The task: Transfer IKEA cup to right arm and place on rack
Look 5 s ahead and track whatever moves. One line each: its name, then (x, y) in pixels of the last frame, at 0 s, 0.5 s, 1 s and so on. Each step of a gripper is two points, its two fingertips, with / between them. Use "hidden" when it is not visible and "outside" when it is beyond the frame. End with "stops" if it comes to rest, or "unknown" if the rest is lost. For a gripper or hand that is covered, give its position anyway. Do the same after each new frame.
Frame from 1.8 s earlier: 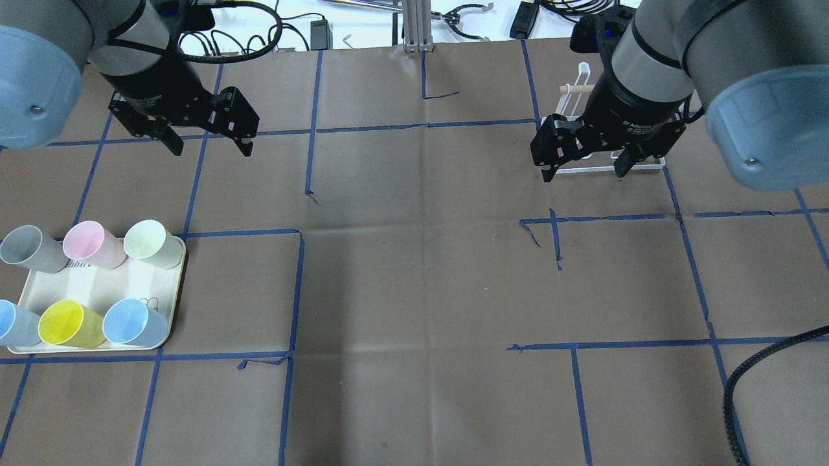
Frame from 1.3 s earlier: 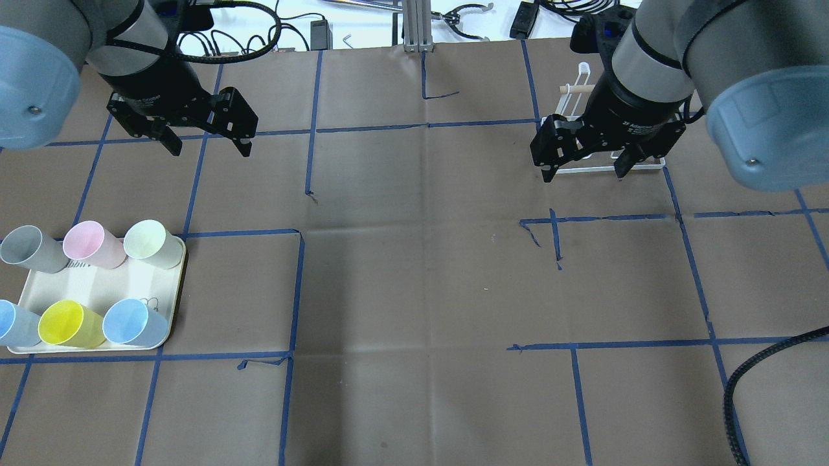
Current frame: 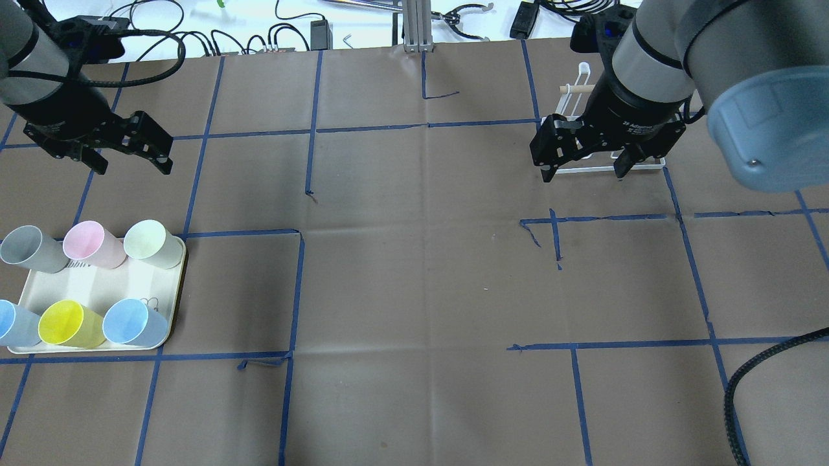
white plastic cup: (153, 243) (153, 243) (153, 243) (153, 243) (153, 243) (153, 243) (148, 245) (128, 225) (90, 188) (109, 146) (180, 89)
robot's left gripper: (108, 170)/(168, 170) (92, 198)/(148, 196) (121, 218)/(171, 216) (138, 234)/(185, 231) (139, 247)/(185, 243) (147, 246)/(179, 243) (160, 243)/(165, 242) (143, 220)/(144, 220) (89, 174)/(91, 174) (115, 138)/(116, 137) (181, 82)/(182, 81)
robot's right gripper: (547, 176)/(613, 173) (545, 177)/(611, 174) (545, 175)/(611, 172) (533, 135)/(598, 142) (519, 45)/(567, 90) (485, 33)/(505, 97) (478, 56)/(490, 120) (457, 88)/(471, 149) (459, 111)/(473, 168) (466, 102)/(480, 157) (466, 94)/(478, 144)

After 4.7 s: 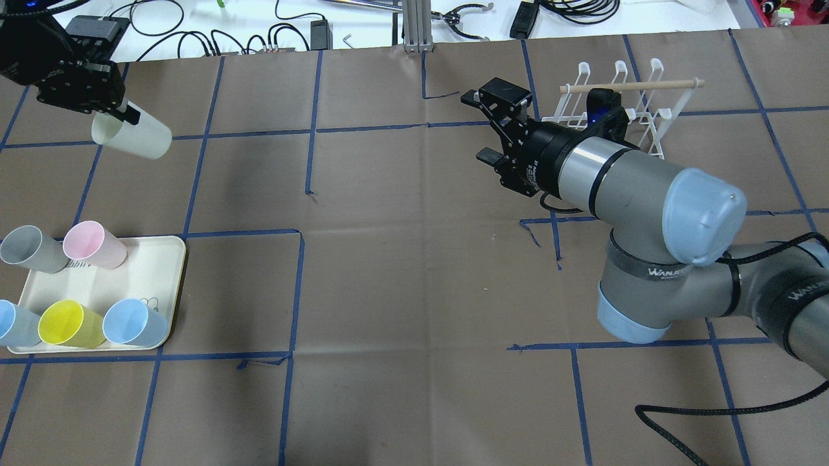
white plastic cup: (132, 131) (202, 74) (257, 59) (308, 69) (353, 79) (380, 91) (383, 93) (385, 94) (387, 96) stops
robot's left gripper: (138, 119)/(139, 119) (196, 69)/(197, 68) (257, 63)/(258, 64) (306, 85)/(306, 85) (352, 95)/(353, 95) (382, 111)/(383, 112) (384, 113)/(385, 114) (385, 114)/(386, 115) stops
robot's right gripper: (466, 97)/(479, 150) (466, 97)/(477, 147) (468, 115)/(479, 164) (468, 117)/(480, 165) (468, 123)/(479, 172) (468, 125)/(479, 175) (469, 111)/(474, 165) (454, 98)/(460, 152) (427, 89)/(436, 144) (416, 82)/(426, 136) (405, 74)/(416, 127)

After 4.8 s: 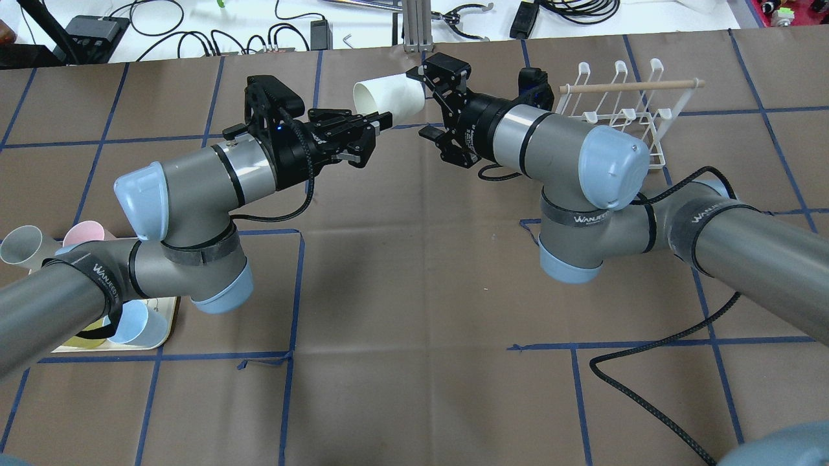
white plastic cup: (390, 98) (389, 101) (389, 100) (389, 100) (388, 100) (389, 100) (389, 99) (400, 90) (422, 72) (445, 55) (489, 40)
robot's left gripper: (390, 117)/(391, 117) (390, 116)/(391, 117) (390, 116)/(391, 117) (390, 116)/(391, 116) (390, 115)/(391, 116) (388, 113)/(389, 113) (382, 109)/(389, 113) (363, 102)/(392, 118) (329, 98)/(369, 118) (291, 96)/(333, 113) (247, 60)/(295, 62)
robot's right gripper: (411, 74)/(422, 128) (397, 79)/(409, 132) (389, 71)/(402, 124) (388, 68)/(401, 121) (387, 73)/(398, 117) (387, 74)/(397, 114) (386, 74)/(396, 114) (386, 72)/(396, 112) (392, 66)/(401, 106) (443, 27)/(449, 68) (484, 12)/(506, 36)

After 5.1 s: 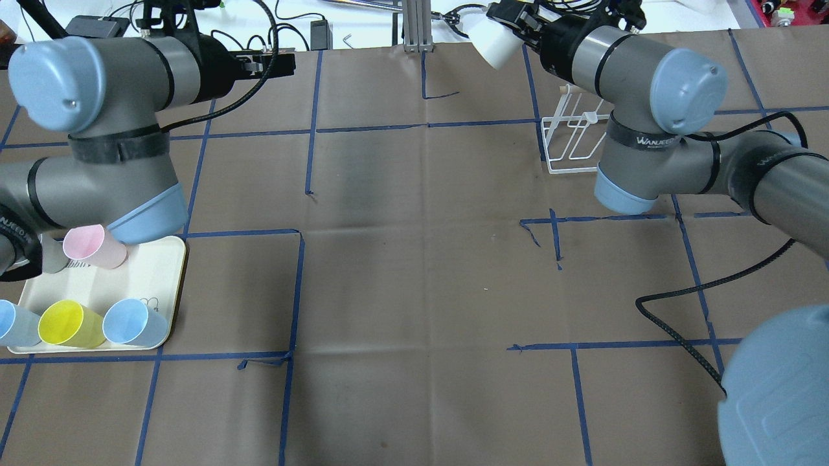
white plastic cup: (497, 38) (555, 30) (587, 20) (584, 33) (587, 51) (585, 66) (580, 84) (579, 88) (579, 88) (579, 88) hidden
robot's left gripper: (241, 61)/(291, 62) (216, 111)/(274, 107) (184, 160)/(249, 157) (168, 179)/(233, 176) (110, 228)/(172, 226) (63, 280)/(123, 274) (91, 294)/(147, 288) (116, 310)/(168, 305) (124, 321)/(174, 317) (139, 328)/(162, 326) (144, 323)/(146, 323)
robot's right gripper: (494, 10)/(519, 31) (550, 3)/(585, 7) outside (568, 18)/(602, 10) (572, 39)/(606, 31) (570, 51)/(605, 43) (566, 43)/(612, 32) (575, 6)/outside outside outside/(521, 32) (490, 15)/(503, 70)

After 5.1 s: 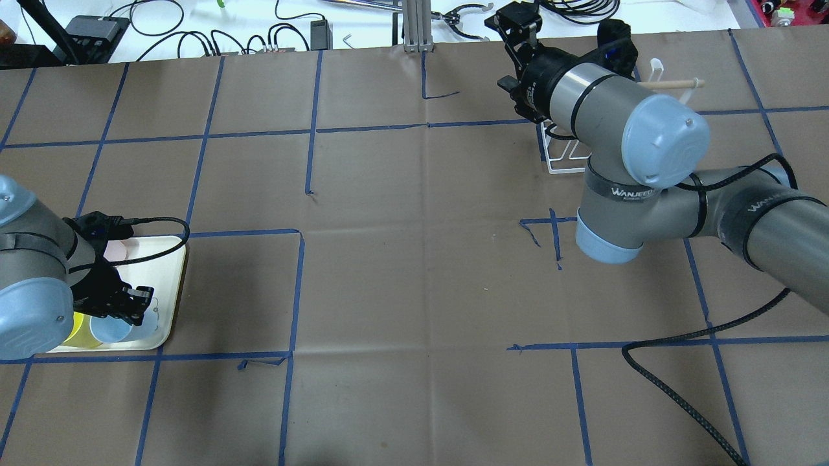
light blue plastic cup: (123, 320) (78, 283) (47, 208) (113, 130) (174, 63) (218, 35) (261, 40) (306, 56) (352, 71) (375, 79) (377, 79)
robot's left gripper: (139, 321)/(141, 321) (99, 289)/(100, 289) (56, 202)/(57, 202) (113, 126)/(114, 126) (173, 57)/(174, 56) (217, 43)/(218, 43) (254, 48)/(254, 48) (313, 94)/(313, 94) (367, 105)/(367, 106) (377, 102)/(378, 103) (378, 102)/(379, 103)
robot's right gripper: (491, 21)/(502, 76) (494, 29)/(498, 87) (496, 32)/(499, 91) (495, 33)/(498, 92) (495, 33)/(498, 92) (494, 34)/(497, 93) (495, 32)/(497, 91) (496, 33)/(498, 92) (494, 34)/(497, 93) (473, 42)/(478, 100) (446, 59)/(457, 113)

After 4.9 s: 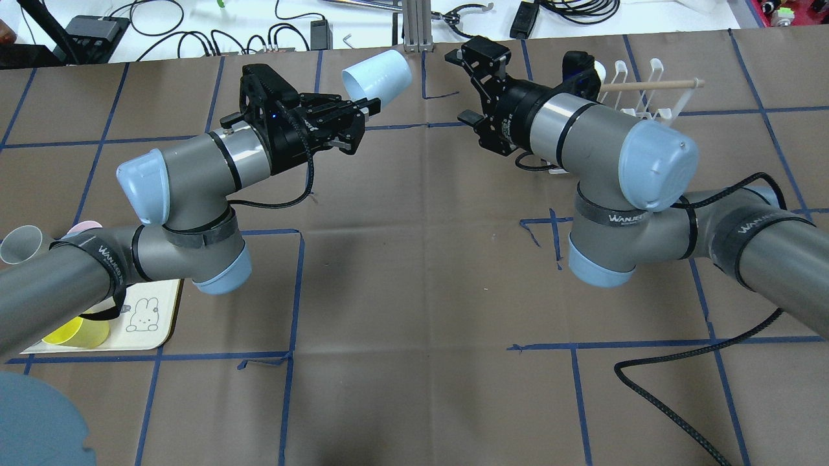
light blue plastic cup: (377, 79) (378, 79) (378, 79) (378, 79) (377, 80) (375, 79) (374, 79) (373, 79) (373, 81) (373, 82) (400, 67)
robot's left gripper: (378, 102)/(379, 103) (378, 102)/(379, 103) (378, 102)/(379, 103) (378, 102)/(379, 103) (378, 102)/(379, 103) (378, 102)/(379, 102) (378, 101)/(379, 102) (377, 100)/(379, 102) (362, 93)/(385, 108) (326, 85)/(363, 108) (261, 89)/(295, 112)
robot's right gripper: (450, 57)/(461, 111) (417, 60)/(432, 113) (403, 51)/(419, 104) (383, 46)/(401, 97) (375, 45)/(393, 96) (374, 44)/(393, 94) (374, 48)/(389, 90) (373, 51)/(387, 87) (374, 51)/(387, 87) (374, 51)/(388, 87) (397, 38)/(412, 72)

